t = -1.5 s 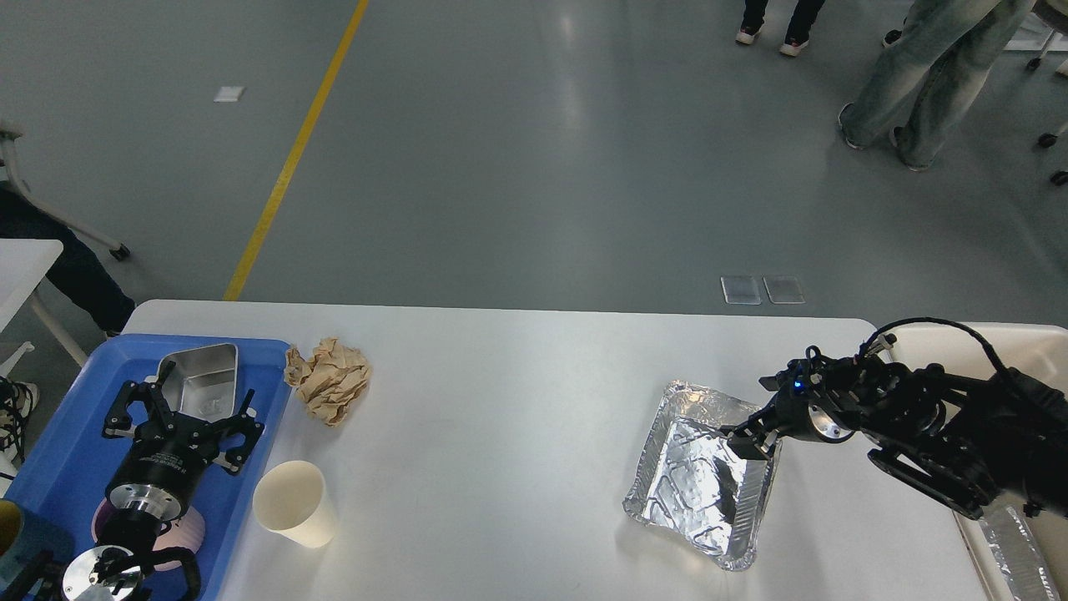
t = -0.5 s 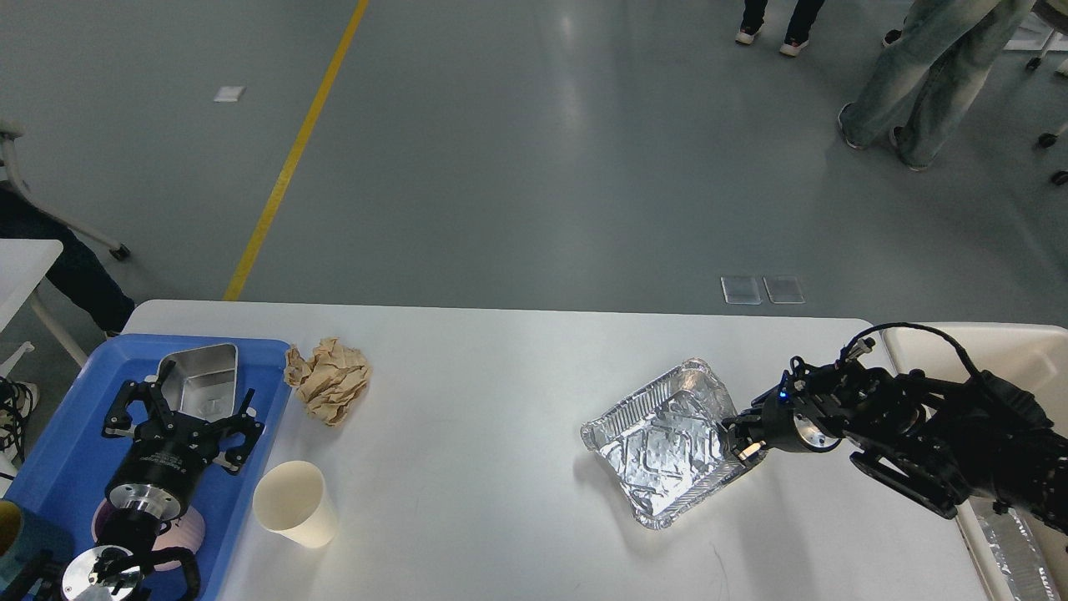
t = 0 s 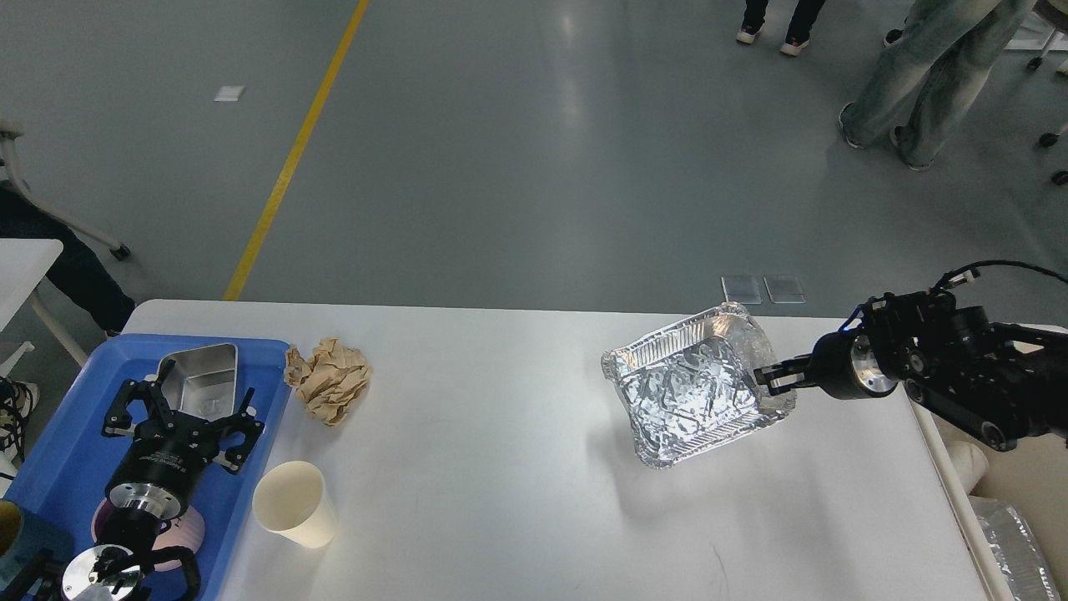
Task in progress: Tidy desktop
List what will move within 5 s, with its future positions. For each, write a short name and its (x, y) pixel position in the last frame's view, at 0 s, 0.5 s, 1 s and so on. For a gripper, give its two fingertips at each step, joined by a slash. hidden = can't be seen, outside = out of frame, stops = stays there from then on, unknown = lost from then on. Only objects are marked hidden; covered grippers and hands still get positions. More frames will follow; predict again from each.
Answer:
aluminium foil tray: (698, 386) (716, 373) (734, 361) (724, 346) (688, 349) (674, 351) (678, 352) (681, 352) (688, 352) (694, 354) (713, 352)
robot's left gripper: (182, 364)/(252, 389) (191, 364)/(261, 390) (191, 367)/(260, 393) (187, 367)/(257, 393) (162, 373)/(232, 401) (152, 361)/(222, 389) (84, 311)/(155, 350) (76, 273)/(114, 337) (10, 270)/(26, 340) outside/(15, 345) (7, 287)/(16, 358)
robot's right gripper: (754, 375)/(754, 375) (822, 365)/(822, 365) (840, 369)/(840, 369) (770, 366)/(770, 366) (737, 371)/(737, 371) (737, 371)/(737, 371) (737, 374)/(737, 374) (739, 376)/(739, 376) (747, 374)/(747, 374) (755, 375)/(755, 375) (774, 375)/(774, 375)

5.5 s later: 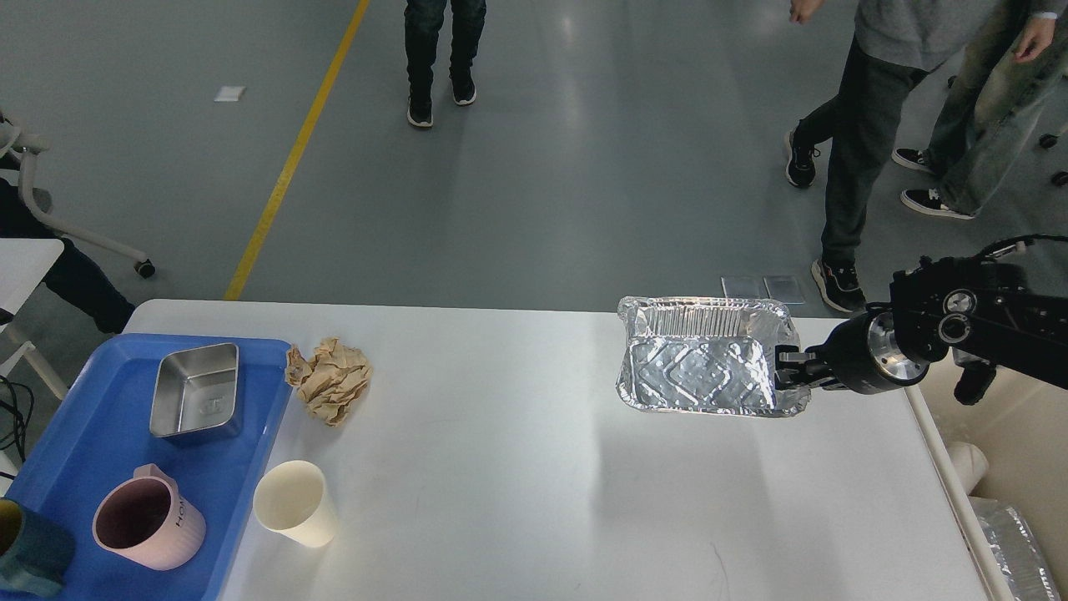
aluminium foil tray: (711, 356) (722, 347) (732, 352) (733, 355) (733, 357) (734, 359) (734, 360) (709, 362) (688, 359) (681, 354) (679, 356)
white paper cup: (295, 504) (295, 504) (295, 504) (295, 504) (295, 504) (295, 504) (295, 504) (295, 504) (294, 506) (297, 512) (289, 481)
robot's left gripper: (8, 314)/outside (207, 327)/(150, 357) (257, 361)/(197, 380) (233, 381)/(170, 399) (232, 391)/(169, 409) (231, 402)/(167, 419) (241, 442)/(175, 453) (272, 479)/(210, 490) (279, 490)/(232, 498) (281, 508)/(281, 508) (269, 475)/(269, 475)
robot's right gripper: (773, 379)/(773, 379) (783, 371)/(783, 371) (795, 375)/(795, 375) (796, 379)/(796, 379) (794, 379)/(794, 379) (795, 382)/(795, 382) (795, 384)/(795, 384) (782, 386)/(782, 386) (743, 381)/(743, 381) stops

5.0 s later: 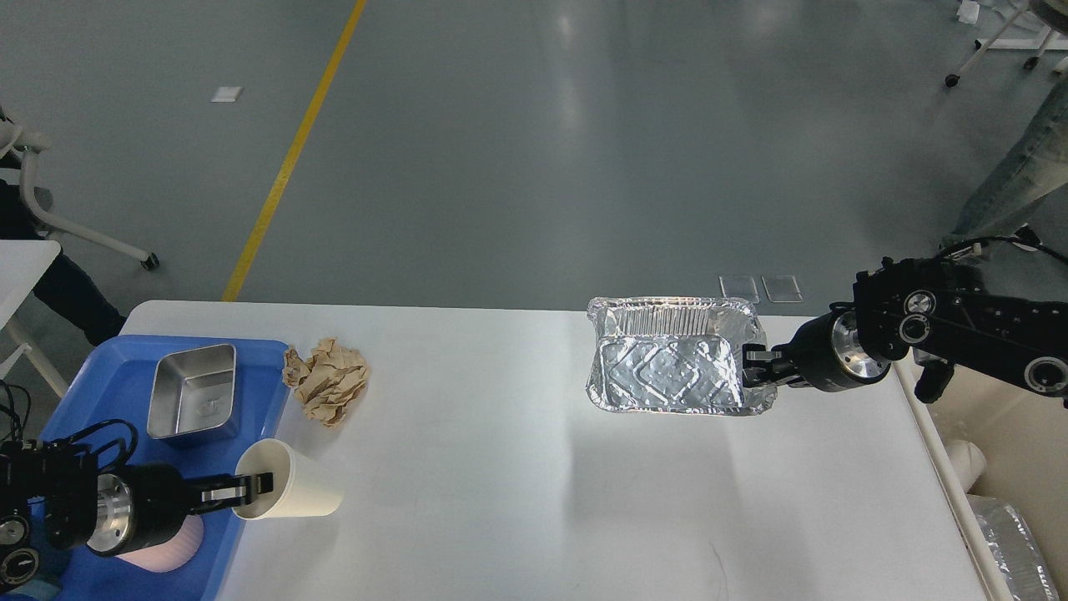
aluminium foil tray: (679, 356) (628, 364) (612, 362) (612, 361) (616, 361) (617, 358) (614, 359) (621, 363) (630, 365) (637, 369) (643, 366)
white paper cup: (289, 481) (246, 383) (382, 283) (510, 266) (603, 304) (613, 317) (633, 323) (637, 330) (645, 334) stops
robot's left gripper: (269, 475)/(269, 475) (229, 368)/(229, 368) (362, 282)/(362, 282) (497, 259)/(497, 259) (582, 295)/(582, 295) (594, 307)/(589, 305) (640, 292)/(583, 284) (610, 227)/(551, 228) (509, 222)/(454, 228) (350, 235)/(298, 253) (278, 272)/(225, 295)
robot's right gripper: (739, 378)/(739, 378) (687, 382)/(687, 382) (674, 381)/(674, 381) (674, 379)/(674, 379) (677, 379)/(677, 379) (678, 375)/(678, 375) (676, 375)/(676, 375) (684, 379)/(684, 379) (693, 380)/(693, 380) (700, 386)/(700, 386) (706, 384)/(706, 384)

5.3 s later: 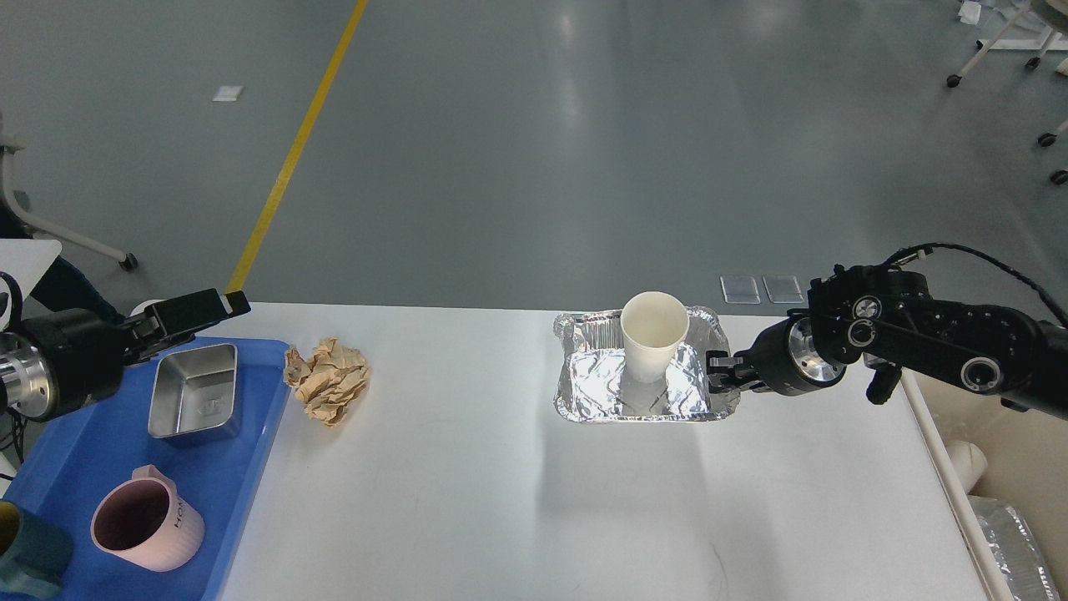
crumpled brown paper: (329, 381) (329, 381) (329, 381) (329, 381) (329, 381) (333, 373) (338, 351) (317, 322) (252, 327) (321, 301) (450, 288)
robot's left gripper: (243, 305)/(192, 333) (239, 316)/(192, 345) (246, 319)/(196, 346) (275, 335)/(225, 358) (316, 349)/(268, 367) (313, 383)/(311, 384) (328, 366)/(328, 366) (301, 336)/(301, 336) (216, 344)/(215, 344) (272, 314)/(272, 314) (443, 296)/(442, 296)

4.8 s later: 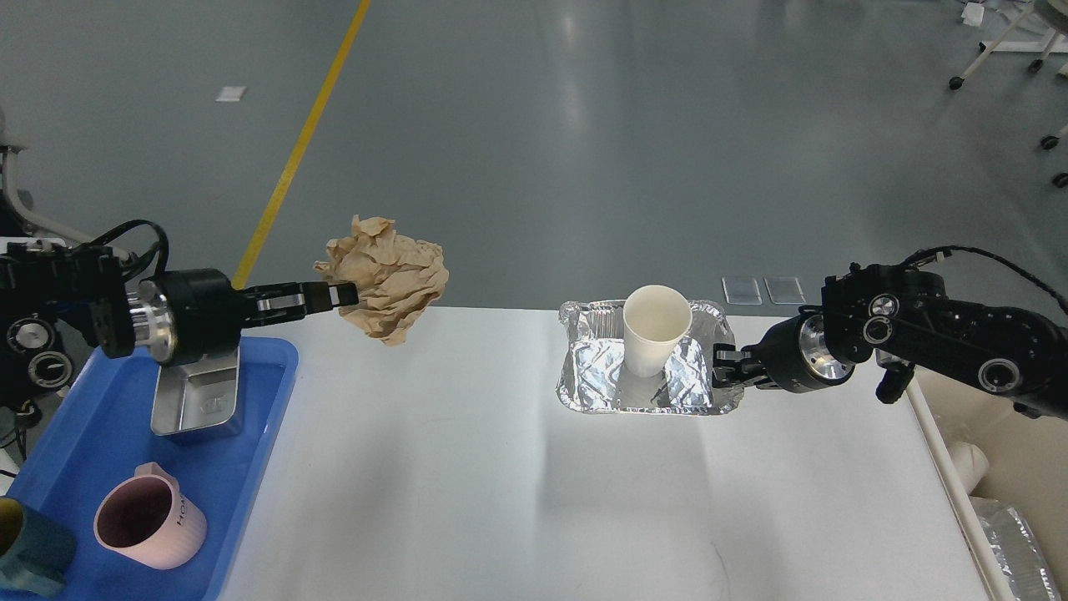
aluminium foil tray: (651, 357) (649, 354) (644, 347) (654, 348) (670, 354) (694, 356) (722, 354) (761, 348) (869, 342) (1017, 373) (1056, 406)
white paper cup: (656, 331) (656, 331) (654, 322) (692, 320) (713, 325) (738, 331) (768, 330) (811, 328) (929, 333) (1065, 377) hidden
crumpled brown paper: (385, 279) (533, 299) (568, 310) (604, 332) (627, 356) (652, 353) (680, 346) (719, 336) (835, 321) (999, 334) (1044, 381)
robot's left gripper: (354, 289)/(353, 289) (502, 303)/(500, 303) (549, 313)/(534, 312) (581, 293)/(530, 303) (453, 228)/(413, 258) (304, 218)/(289, 268) (230, 254)/(227, 310) (205, 262)/(202, 318) (196, 250)/(194, 306) (167, 202)/(199, 263) (188, 219)/(253, 262)
robot's right gripper: (711, 378)/(711, 378) (710, 376)/(710, 376) (707, 369)/(707, 369) (713, 364)/(713, 364) (738, 375)/(738, 375) (754, 376)/(754, 376) (784, 378)/(784, 378) (801, 378)/(801, 378) (944, 385)/(944, 385) outside outside

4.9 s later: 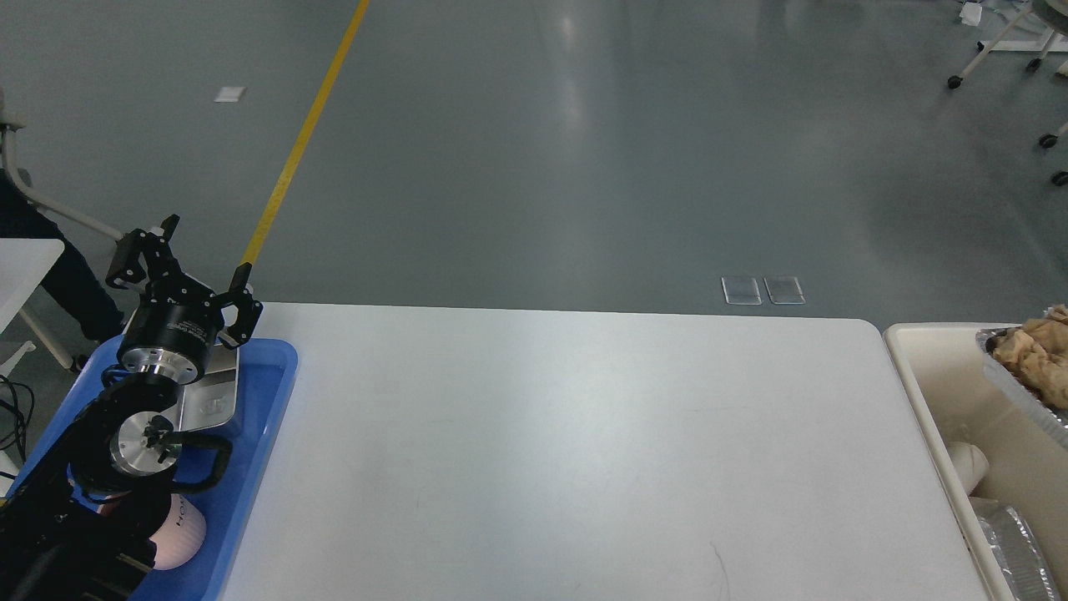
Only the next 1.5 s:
aluminium foil tray: (1061, 387) (1022, 526) (1012, 541) (1011, 541)
crumpled brown paper: (1046, 357) (1028, 538) (1001, 541) (998, 539)
robot's left gripper: (175, 219)/(239, 263) (209, 214)/(277, 252) (163, 204)/(238, 237) (147, 223)/(224, 254)
robot's right gripper: outside outside (1050, 268)/(1046, 337) (940, 160)/(886, 222)

